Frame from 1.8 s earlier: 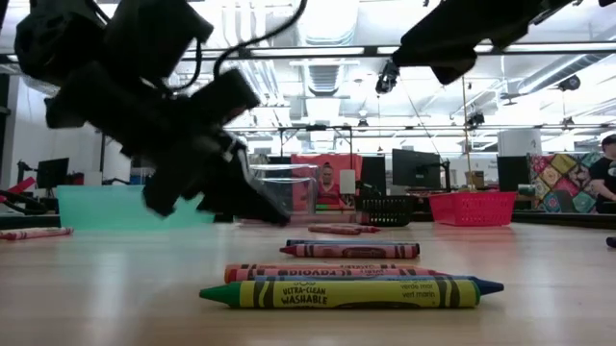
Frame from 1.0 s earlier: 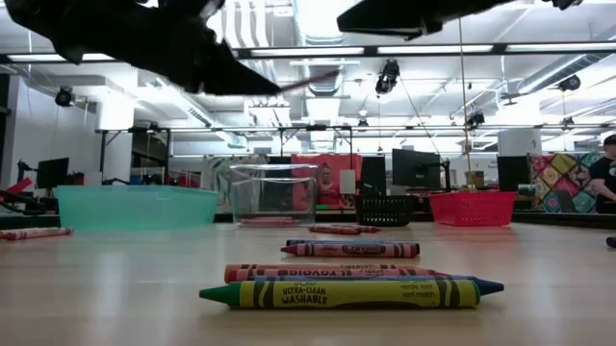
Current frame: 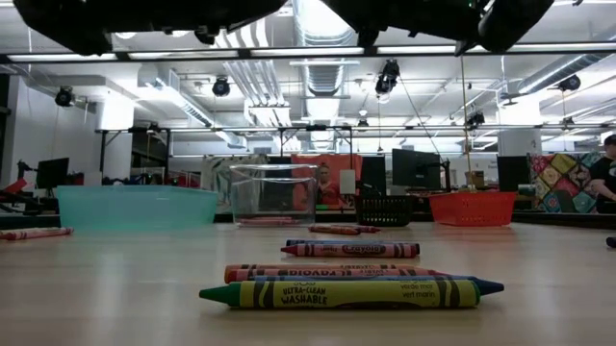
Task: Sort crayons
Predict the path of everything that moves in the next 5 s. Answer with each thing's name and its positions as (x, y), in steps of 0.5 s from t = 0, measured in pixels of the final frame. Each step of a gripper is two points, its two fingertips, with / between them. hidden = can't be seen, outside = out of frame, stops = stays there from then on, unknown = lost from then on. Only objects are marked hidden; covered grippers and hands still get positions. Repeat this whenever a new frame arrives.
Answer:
pink-red crayon: hidden (317, 6) (314, 6) (301, 32) (286, 89) (281, 154) (277, 179) (273, 205) (270, 220) stops
robot's left gripper: (278, 4)/(278, 4) (306, 15)/(306, 15) (300, 21)/(303, 20) (283, 9)/(288, 4) outside outside outside (188, 7)/(194, 2) (190, 15)/(194, 10) (202, 60)/(207, 54) (201, 97)/(207, 91)
robot's right gripper: outside outside outside (302, 11)/(302, 12) (277, 82)/(277, 82) (270, 144)/(270, 144) (270, 178)/(270, 178) (272, 182)/(272, 181) (272, 179)/(272, 178) (283, 116)/(284, 117) (314, 56)/(314, 60)

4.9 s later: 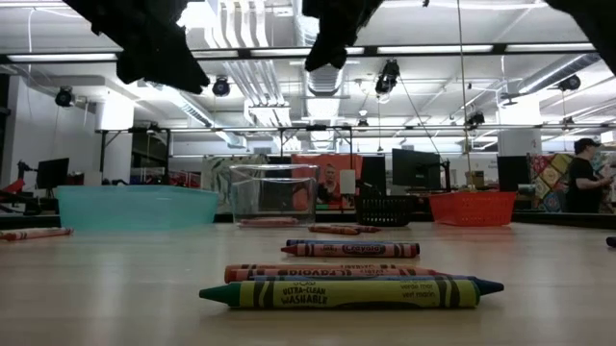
robot's left gripper: (200, 91)/(206, 85) (217, 113)/(222, 110) (244, 117)/(247, 117) (257, 102)/(257, 104) (269, 85)/(266, 86) (278, 74)/(276, 74) (280, 72)/(278, 72) stops
robot's right gripper: (308, 63)/(307, 67) (355, 55)/(354, 61) (449, 93)/(448, 100) (585, 168)/(576, 172) outside/(611, 171) outside outside outside/(614, 190) outside outside outside

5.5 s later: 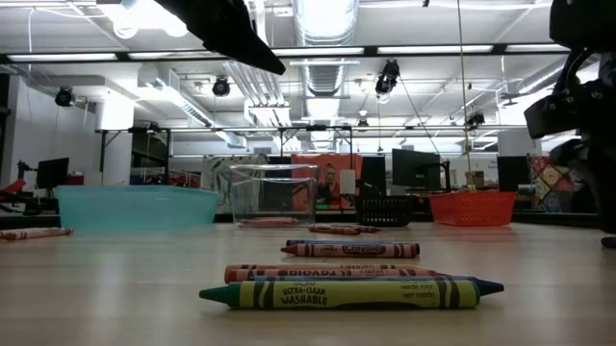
dark blue crayon: (612, 242) (612, 242) (610, 241) (609, 240) (513, 161) (371, 39) (344, 31) (344, 29) (344, 28) (308, 47) (273, 65)
robot's left gripper: (281, 71)/(280, 70) (281, 71)/(280, 70) (281, 71)/(280, 70) (283, 69)/(283, 67) (302, 44)/(300, 38) (314, 16)/(313, 7) (326, 13)/(326, 3) (352, 10)/outside (351, 1)/outside (335, 12)/(335, 12) (249, 90)/(249, 90)
robot's right gripper: outside outside outside outside (490, 157)/(490, 157) (363, 31)/(363, 31) (341, 25)/(341, 25) (340, 21)/(340, 21) (340, 21)/(340, 21) (341, 33)/(342, 37) (345, 46)/(347, 48)

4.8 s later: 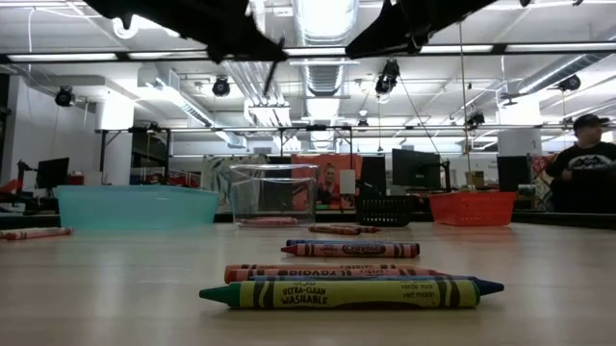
robot's left gripper: (285, 57)/(285, 57) (204, 144)/(204, 144) (169, 199)/(169, 199) (164, 211)/(166, 212) (163, 207)/(167, 209) (185, 178)/(189, 179) (209, 123)/(213, 123) (240, 79)/(242, 78) (245, 74)/(247, 73) (246, 78)/(248, 77) (247, 79)/(249, 79)
robot's right gripper: (346, 54)/(348, 56) (344, 43)/(346, 45) (346, 49)/(348, 50) (346, 52)/(348, 53) (346, 52)/(348, 54) (348, 61)/(350, 63) (354, 77)/(357, 80) (365, 84)/(367, 92) (425, 158)/(426, 162) (545, 169)/(538, 171) outside

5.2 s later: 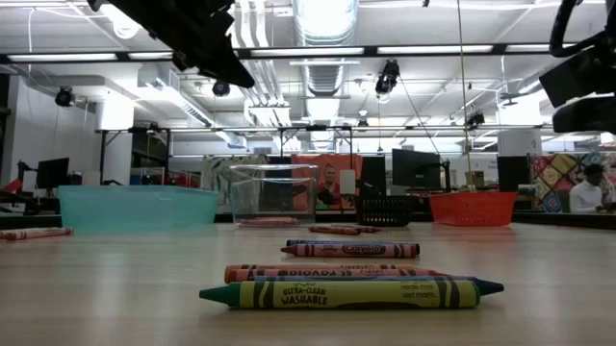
orange crayon: hidden hidden hidden hidden hidden (614, 241) (532, 198) (446, 152) (403, 145) (406, 160) (442, 172)
robot's right gripper: outside outside outside outside outside outside (534, 196)/(534, 196) (433, 150)/(433, 150) (386, 137)/(386, 137) (400, 161)/(400, 161) (440, 172)/(440, 172)

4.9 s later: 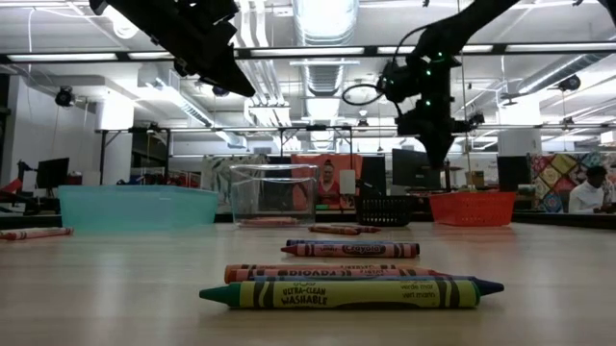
orange crayon: (439, 168) (454, 187) (459, 195) hidden hidden hidden hidden hidden hidden hidden hidden
robot's left gripper: (249, 93)/(251, 93) (249, 94)/(251, 94) (248, 95)/(250, 94) (248, 95)/(250, 94) (248, 95)/(250, 94) (248, 94)/(250, 94) (248, 94)/(250, 94) (261, 60)/(264, 61) (259, 67)/(261, 68) (236, 100)/(238, 100) (123, 129)/(125, 125)
robot's right gripper: (435, 169)/(435, 169) (452, 184)/(453, 184) (457, 190)/(458, 189) (462, 207)/(462, 207) (459, 207)/(459, 207) (453, 208)/(455, 207) (440, 195)/(448, 194) (399, 137)/(404, 139) (382, 119)/(382, 122) (371, 102)/(370, 106) (365, 93)/(364, 97)

